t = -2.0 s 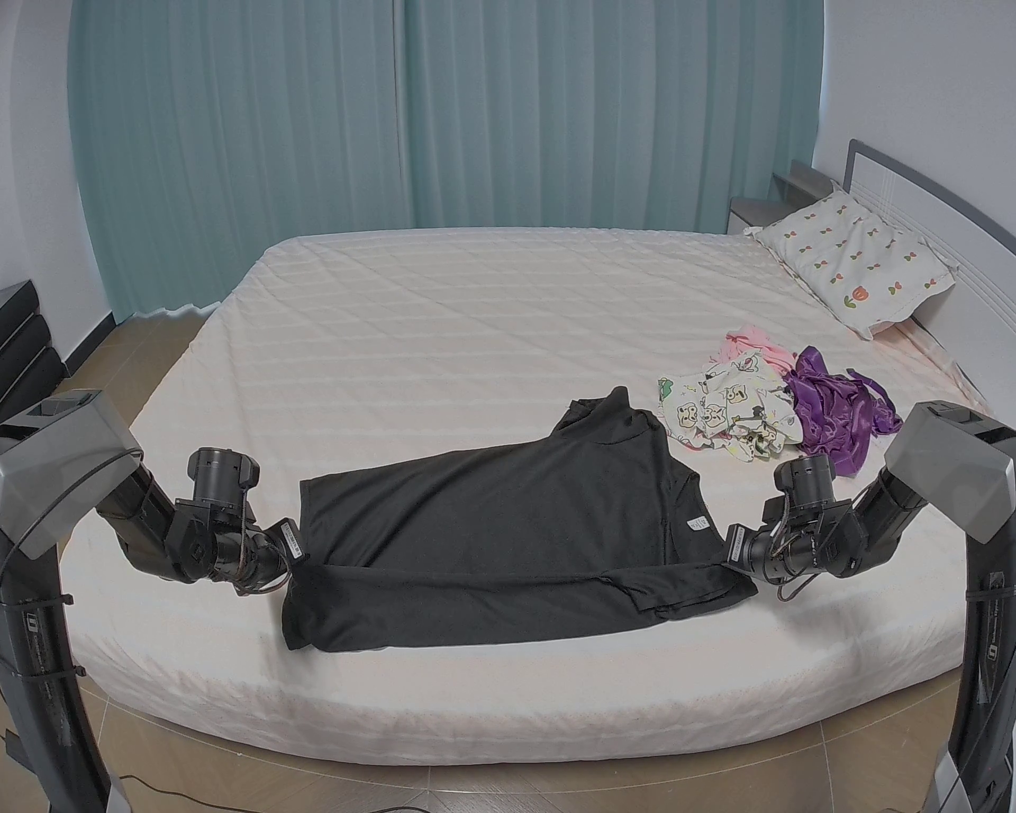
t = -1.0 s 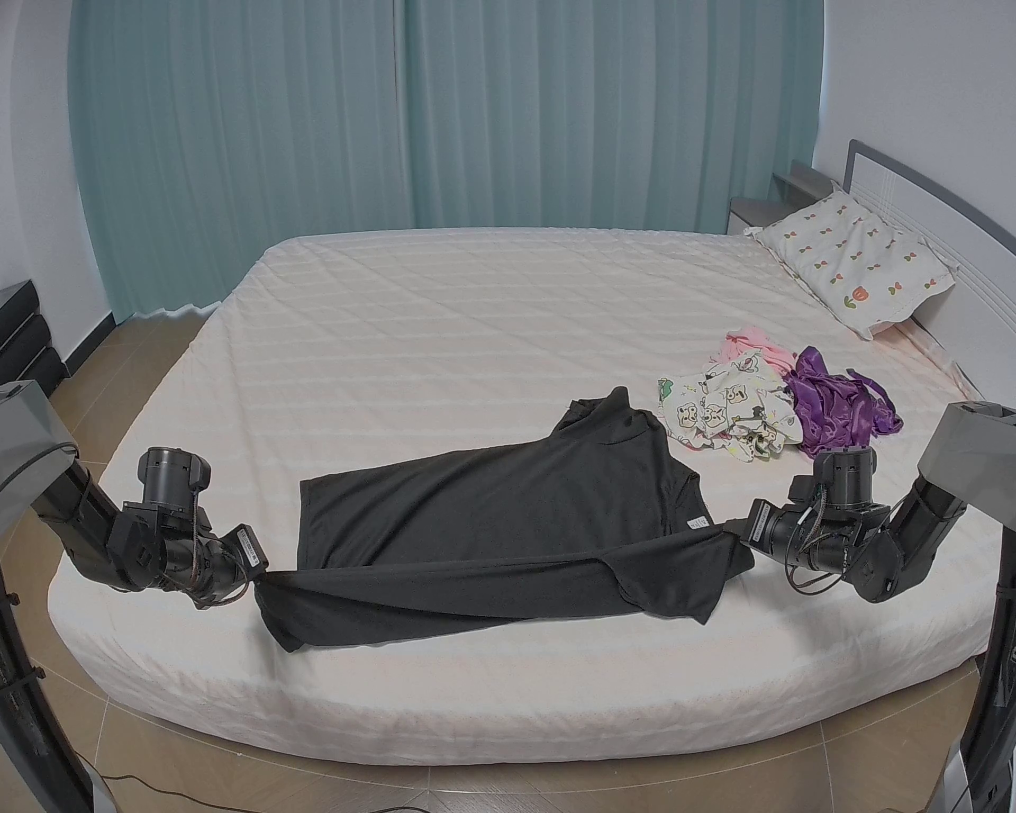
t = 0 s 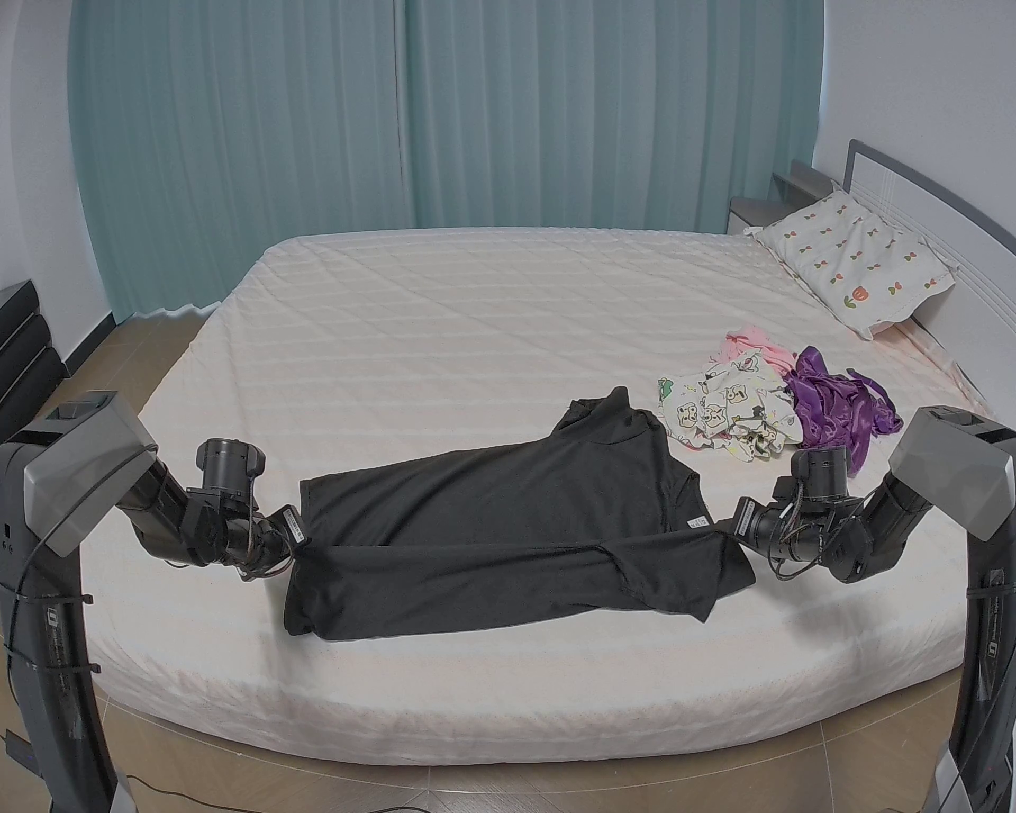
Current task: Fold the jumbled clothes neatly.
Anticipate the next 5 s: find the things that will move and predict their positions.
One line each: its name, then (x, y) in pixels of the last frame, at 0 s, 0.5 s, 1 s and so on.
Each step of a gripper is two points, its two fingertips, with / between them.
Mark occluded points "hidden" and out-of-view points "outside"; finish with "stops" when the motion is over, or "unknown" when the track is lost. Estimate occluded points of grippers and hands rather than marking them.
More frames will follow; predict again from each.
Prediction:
black T-shirt: (521, 529) (521, 529) (521, 529) (521, 529) (521, 546) (521, 568) (521, 593) (521, 622) (514, 630) (505, 634) (503, 635)
robot's left gripper: (295, 548)/(299, 546) (299, 561)/(302, 558) (295, 568)/(299, 565) (272, 584)/(323, 552) (264, 582)/(305, 532) (267, 599)/(304, 541) (267, 598)/(301, 539) (268, 600)/(301, 541) (269, 603)/(302, 543) (251, 569)/(291, 517) (243, 573)/(286, 545)
robot's right gripper: (719, 525)/(722, 526) (703, 520)/(706, 522) (698, 512)/(702, 513) (682, 493)/(727, 519) (710, 486)/(742, 538) (692, 505)/(723, 562) (685, 517)/(718, 573) (685, 520)/(718, 575) (683, 521)/(716, 576) (681, 521)/(715, 574) (670, 528)/(710, 578)

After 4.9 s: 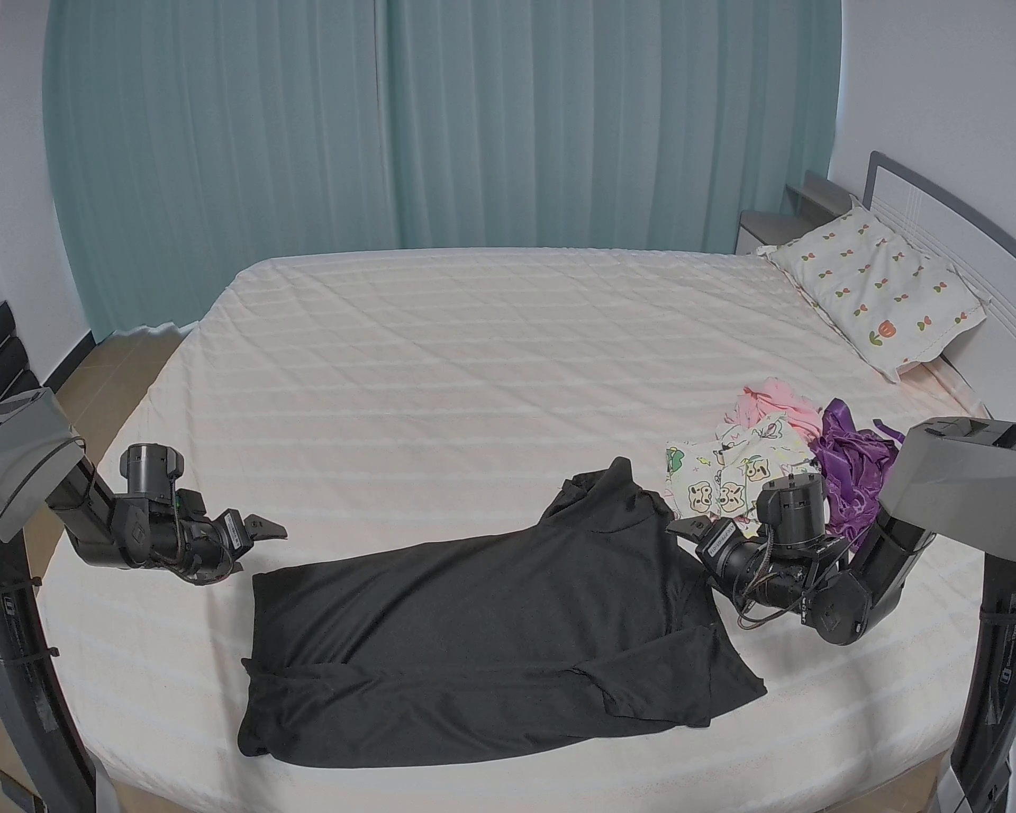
robot's left gripper: (242, 567)/(285, 536) (244, 577)/(285, 556) (259, 583)/(300, 565) (273, 566)/(275, 565) (266, 552)/(268, 550) (266, 554)/(268, 552) (263, 551)/(265, 549) (262, 549)/(264, 547) (262, 549)/(264, 547) (255, 544)/(257, 541) (248, 530)/(251, 528)
robot's right gripper: (673, 527)/(711, 578) (661, 527)/(702, 575) (656, 522)/(701, 567) (651, 483)/(706, 507) (622, 473)/(675, 488) (633, 491)/(645, 495) (651, 484)/(655, 486) (633, 473)/(680, 494) (620, 484)/(652, 496) (658, 479)/(661, 481) (681, 481)/(684, 483)

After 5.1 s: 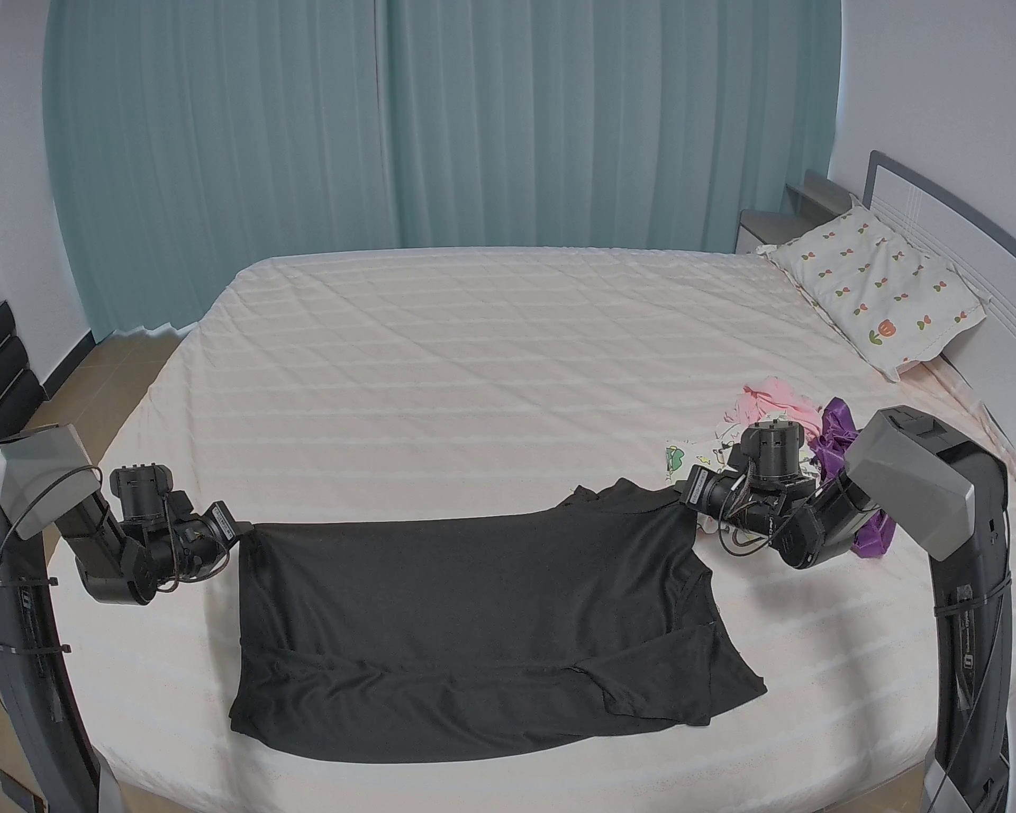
black T-shirt: (489, 626) (486, 619) (486, 629) (494, 655) (497, 666) stops
robot's left gripper: (247, 529)/(250, 527) (236, 525)/(238, 523) (234, 542)/(237, 540) (234, 598)/(237, 597) (233, 641)/(244, 639) (208, 649)/(252, 631) (209, 601)/(231, 548) (219, 613)/(245, 563) (221, 625)/(248, 577) (222, 628)/(250, 580) (224, 641)/(257, 594)
robot's right gripper: (683, 483)/(686, 485) (691, 472)/(695, 474) (694, 491)/(697, 492) (705, 552)/(709, 553) (701, 588)/(722, 589) (678, 561)/(729, 571) (633, 588)/(687, 596) (661, 618)/(664, 618) (696, 619)/(699, 619) (684, 617)/(726, 615) (684, 584)/(736, 616)

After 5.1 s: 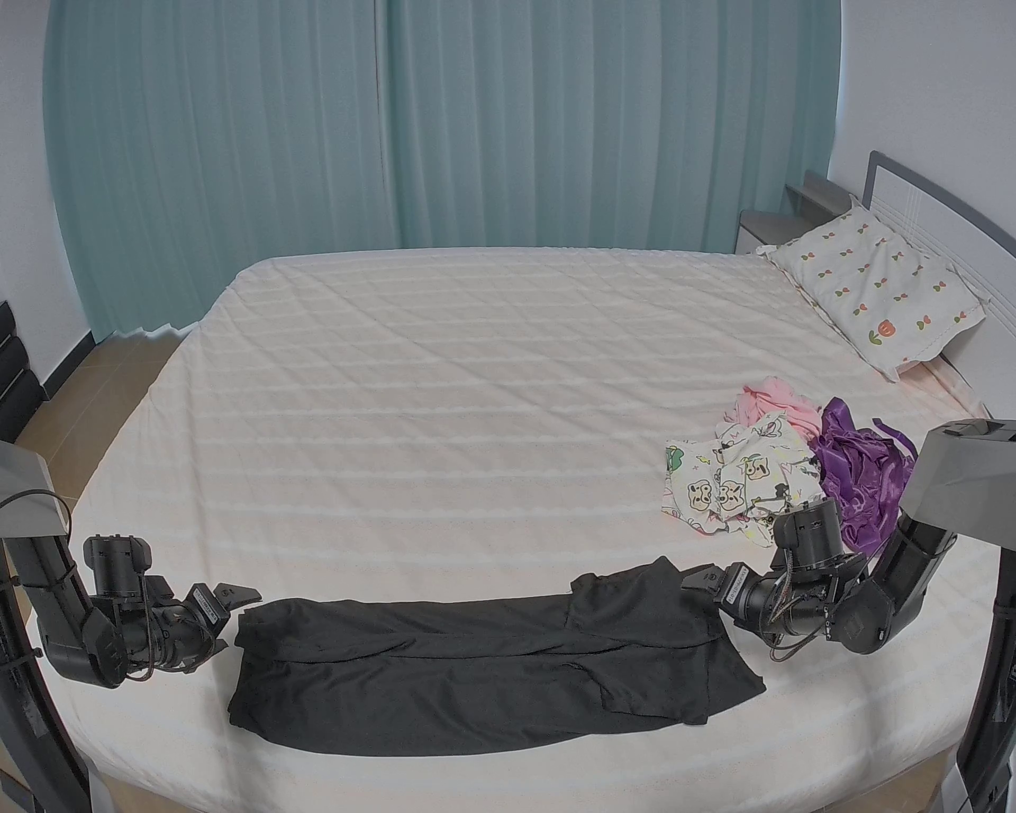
black T-shirt: (497, 665) (495, 623) (494, 613) (494, 613) (494, 613) (493, 614) (492, 616) (492, 617) (492, 618) (494, 622) (494, 638)
robot's left gripper: (225, 643)/(257, 596) (222, 659)/(264, 625) (234, 673)/(283, 641) (238, 668)/(287, 634) (239, 675)/(289, 645) (254, 669)/(261, 665) (248, 693)/(252, 691) (247, 693)/(250, 692) (246, 692)/(249, 691) (237, 692)/(241, 691) (231, 705)/(234, 705)
robot's right gripper: (687, 582)/(736, 619) (687, 573)/(732, 614) (682, 590)/(729, 629) (681, 592)/(728, 630) (681, 591)/(728, 630) (683, 600)/(731, 635) (691, 629)/(745, 655) (689, 624)/(742, 653) (722, 643)/(726, 644) (735, 659)/(738, 660) (740, 681)/(743, 682)

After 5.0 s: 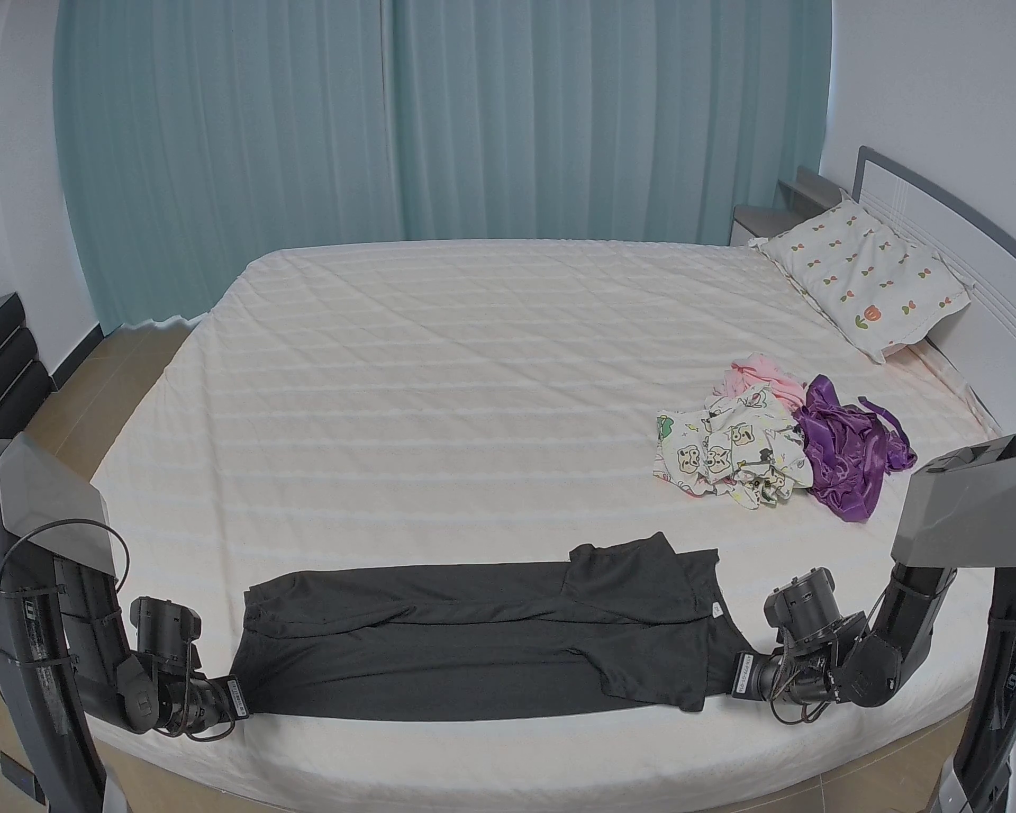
robot's left gripper: (231, 705)/(234, 705) (198, 705)/(257, 692) (196, 645)/(247, 614) (259, 592)/(303, 545) (259, 636)/(313, 603) (243, 632)/(296, 598) (234, 603)/(283, 564) (260, 594)/(266, 589) (245, 578)/(248, 575) stops
robot's right gripper: (740, 681)/(743, 682) (711, 677)/(774, 685) (716, 659)/(780, 671) (711, 657)/(773, 669) (710, 661)/(773, 673) (710, 662)/(772, 674) (710, 663)/(773, 674) (715, 652)/(777, 665) (713, 609)/(772, 629) (676, 569)/(732, 593) (686, 566)/(706, 579)

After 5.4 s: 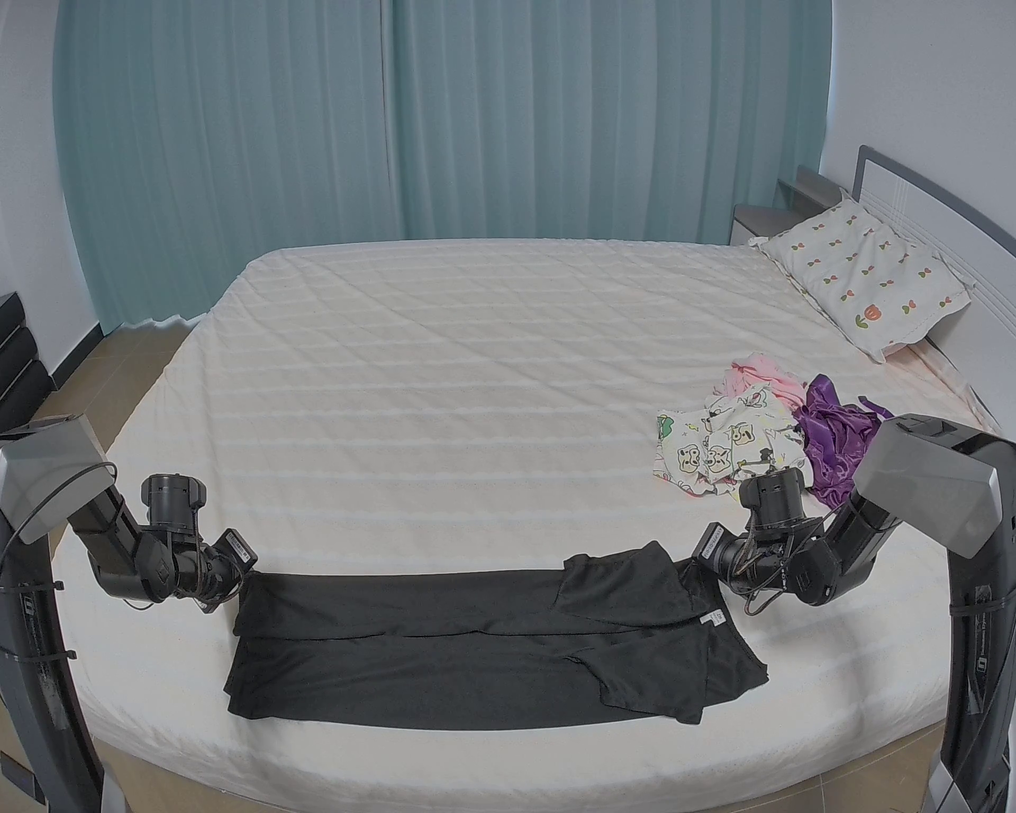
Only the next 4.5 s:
robot's left gripper: (248, 572)/(250, 570) (250, 571)/(252, 569) (250, 569)/(252, 567) (235, 587)/(271, 546) (233, 601)/(270, 555) (227, 608)/(266, 565) (234, 612)/(286, 587) (241, 616)/(293, 593) (237, 625)/(293, 611) (247, 635)/(304, 623)
robot's right gripper: (697, 558)/(700, 560) (709, 550)/(712, 552) (711, 542)/(713, 544) (694, 539)/(724, 560) (708, 553)/(756, 592) (711, 566)/(752, 610) (707, 598)/(750, 638) stops

